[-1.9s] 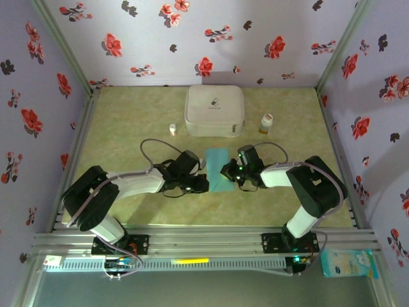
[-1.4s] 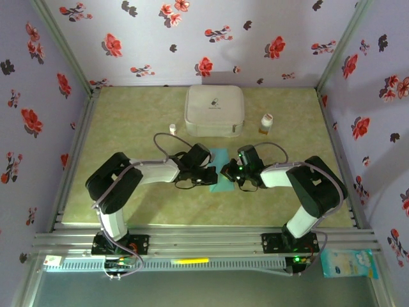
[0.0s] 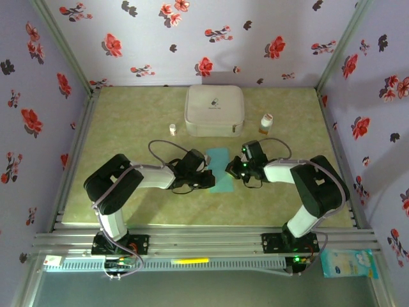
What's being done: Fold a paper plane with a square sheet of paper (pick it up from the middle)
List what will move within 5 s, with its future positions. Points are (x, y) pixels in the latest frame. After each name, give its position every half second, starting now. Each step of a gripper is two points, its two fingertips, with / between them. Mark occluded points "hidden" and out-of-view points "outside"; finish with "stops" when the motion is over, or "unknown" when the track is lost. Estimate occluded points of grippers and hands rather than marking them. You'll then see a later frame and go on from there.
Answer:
robot's left gripper: (214, 183)/(214, 183) (214, 184)/(214, 184) (213, 185)/(213, 185) (218, 176)/(218, 176) (222, 177)/(222, 177) (221, 180)/(221, 180) (215, 185)/(215, 185) (208, 191)/(208, 191) (217, 173)/(217, 173) (215, 181)/(215, 181) (216, 181)/(216, 181)
robot's right gripper: (227, 171)/(227, 171) (226, 167)/(226, 167) (223, 172)/(223, 172) (223, 172)/(223, 172) (223, 171)/(223, 171) (223, 171)/(223, 171) (223, 171)/(223, 171) (223, 171)/(223, 171) (224, 171)/(224, 171) (224, 171)/(224, 171) (220, 176)/(220, 176)

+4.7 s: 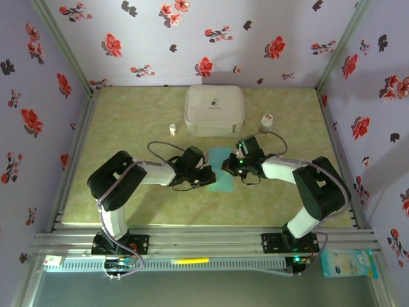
light blue folded paper: (220, 169) (221, 169) (221, 169) (222, 169) (221, 175) (220, 180) stops
robot's right gripper: (222, 169)/(222, 169) (221, 176)/(221, 176) (232, 169)/(232, 169) (229, 167)/(229, 167) (234, 167)/(234, 167) (235, 173)/(238, 175) (232, 186)/(237, 190) (230, 193)/(236, 197) (227, 194)/(233, 197) (221, 184)/(228, 189) (221, 174)/(227, 180)

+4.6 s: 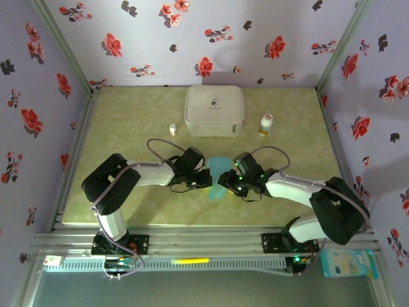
light blue folded paper: (219, 178) (220, 178) (220, 178) (225, 172) (234, 165) (229, 166) (215, 169) (215, 171) stops
robot's left gripper: (211, 184)/(211, 184) (211, 183)/(211, 183) (211, 184)/(211, 184) (208, 182)/(211, 181) (184, 166)/(193, 165) (160, 167)/(179, 162) (146, 170)/(163, 162) (147, 171)/(164, 164) (170, 175)/(179, 171) (185, 173)/(194, 169) (192, 175)/(199, 172)
robot's right gripper: (220, 183)/(227, 188) (222, 173)/(228, 179) (225, 176)/(228, 179) (226, 176)/(226, 176) (237, 162)/(237, 162) (241, 161)/(242, 161) (213, 167)/(214, 166) (195, 177)/(205, 173) (225, 175)/(227, 175) (221, 174)/(222, 175) (221, 177)/(221, 177)

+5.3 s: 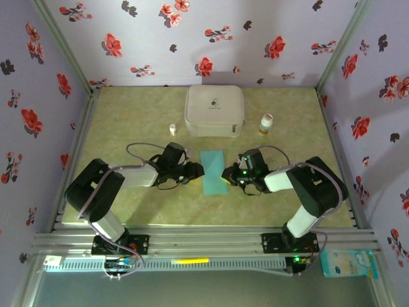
light blue folded paper: (214, 172) (214, 172) (214, 172) (213, 172) (212, 173) (212, 173) (212, 173) (212, 172) (212, 172) (208, 174) (203, 178)
robot's left gripper: (199, 177)/(204, 173) (202, 178)/(206, 175) (205, 176)/(206, 176) (205, 174)/(205, 174) (205, 176)/(205, 176) (205, 176)/(205, 176) (205, 175)/(205, 175) (204, 175)/(204, 175) (204, 174)/(204, 174) (193, 172)/(198, 168) (186, 157)/(191, 155)
robot's right gripper: (221, 176)/(221, 177) (222, 176)/(222, 177) (221, 176)/(222, 176) (221, 172)/(226, 174) (204, 195)/(211, 187) (207, 195)/(212, 187) (205, 193)/(210, 185) (207, 191)/(209, 188) (209, 189)/(209, 189) (206, 190)/(206, 190) (201, 197)/(201, 197)

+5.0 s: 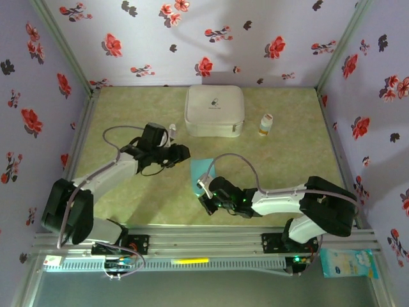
robot's left gripper: (185, 159)/(190, 156) (202, 163)/(204, 162) (204, 171)/(205, 170) stops
robot's right gripper: (201, 196)/(201, 196) (199, 194)/(199, 194) (199, 192)/(199, 192) (204, 187)/(204, 187) (208, 186)/(208, 186) stops

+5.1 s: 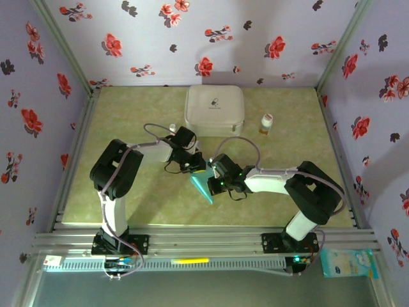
robot's left gripper: (204, 170)/(205, 170) (202, 159)/(202, 159) (198, 175)/(198, 175) (202, 177)/(202, 177) (202, 181)/(202, 181) stops
robot's right gripper: (211, 186)/(211, 186) (211, 186)/(211, 186) (210, 185)/(210, 185) (210, 185)/(210, 185) (210, 185)/(210, 185) (210, 185)/(210, 185) (209, 185)/(212, 184) (204, 184)/(204, 184) (199, 192)/(200, 192) (202, 195)/(202, 195) (203, 197)/(204, 197)

